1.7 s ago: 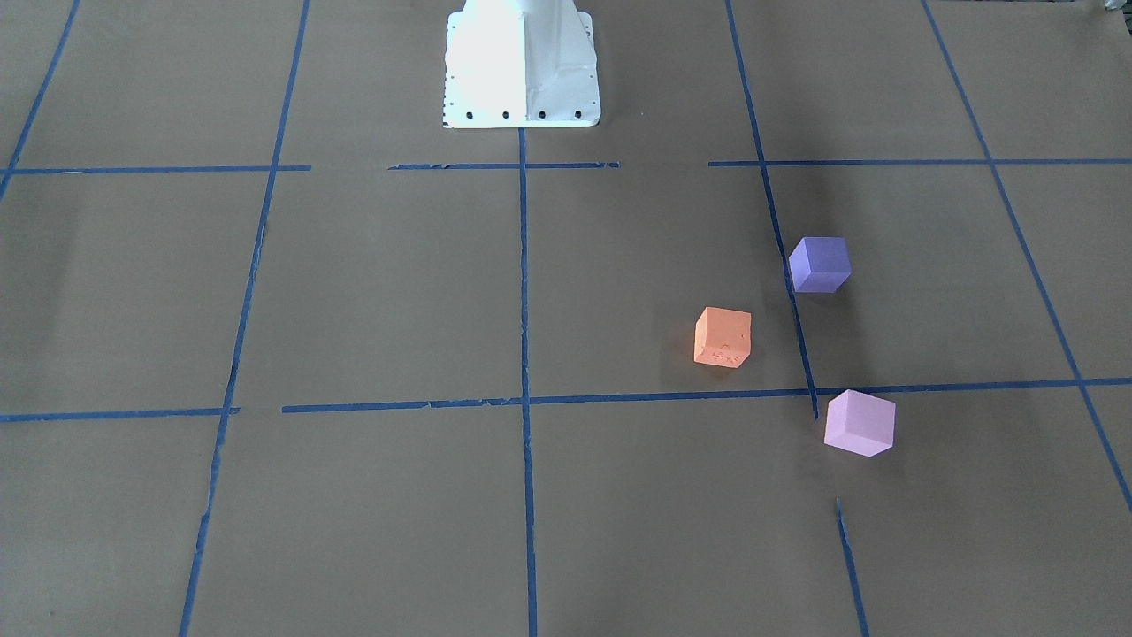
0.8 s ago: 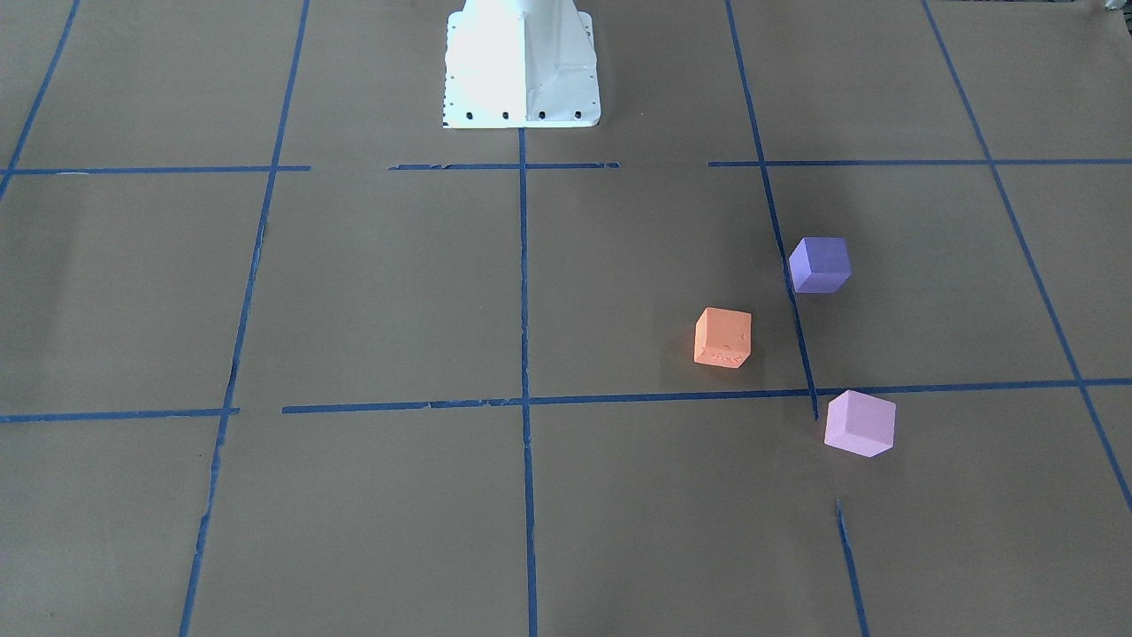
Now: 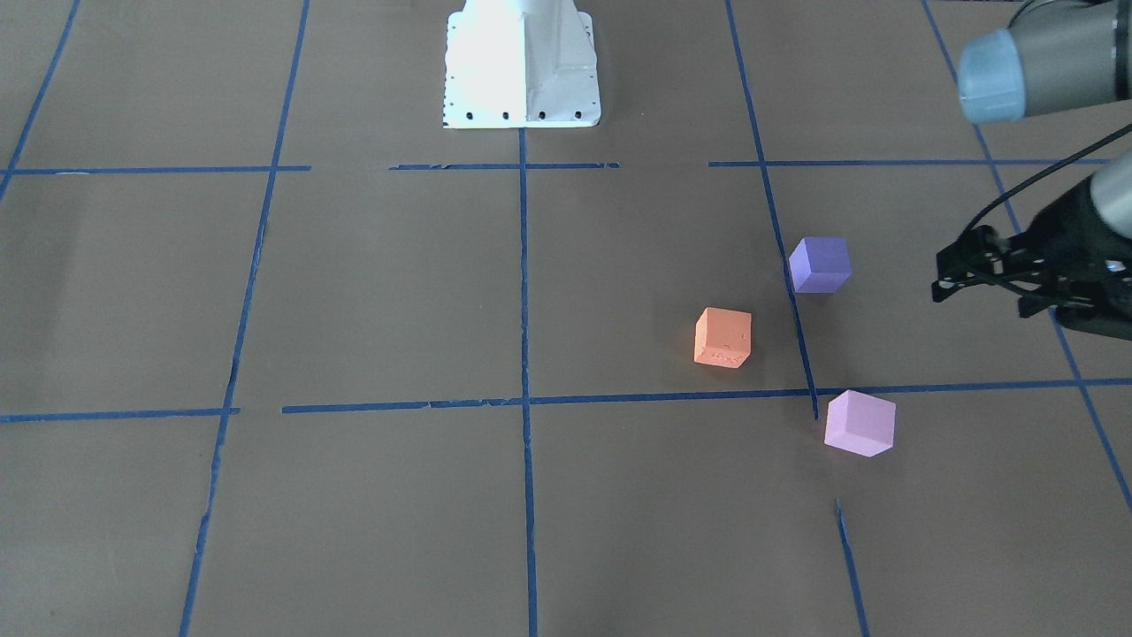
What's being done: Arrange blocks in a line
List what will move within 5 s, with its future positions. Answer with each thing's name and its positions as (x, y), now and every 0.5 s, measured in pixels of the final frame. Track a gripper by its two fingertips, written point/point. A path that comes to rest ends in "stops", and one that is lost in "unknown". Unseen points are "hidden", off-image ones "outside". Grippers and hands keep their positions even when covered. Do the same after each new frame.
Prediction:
orange block: (722, 336) (722, 336) (722, 336) (722, 336) (722, 336) (724, 337) (760, 334) (855, 322) (922, 315) (893, 321) (864, 326)
robot's left gripper: (1019, 311)/(938, 295) (846, 340)/(776, 329) (782, 346)/(717, 338) (766, 344)/(703, 337) (758, 341)/(697, 333) (759, 349)/(700, 340) (765, 356)/(727, 350) (880, 334)/(834, 329) (982, 304)/(935, 295) (965, 331)/(924, 326) (877, 339)/(841, 335)

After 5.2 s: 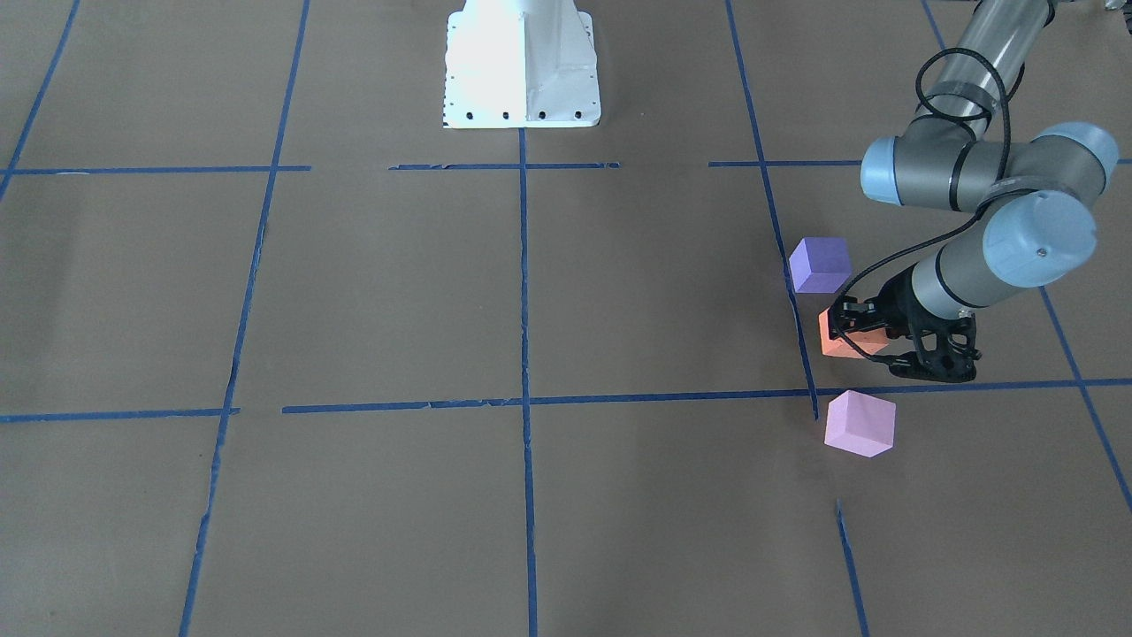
robot's left gripper: (855, 338)/(820, 334) (850, 340)/(815, 335) (852, 340)/(817, 335) (870, 342)/(812, 333) (961, 320)/(893, 310) outside outside outside outside outside outside

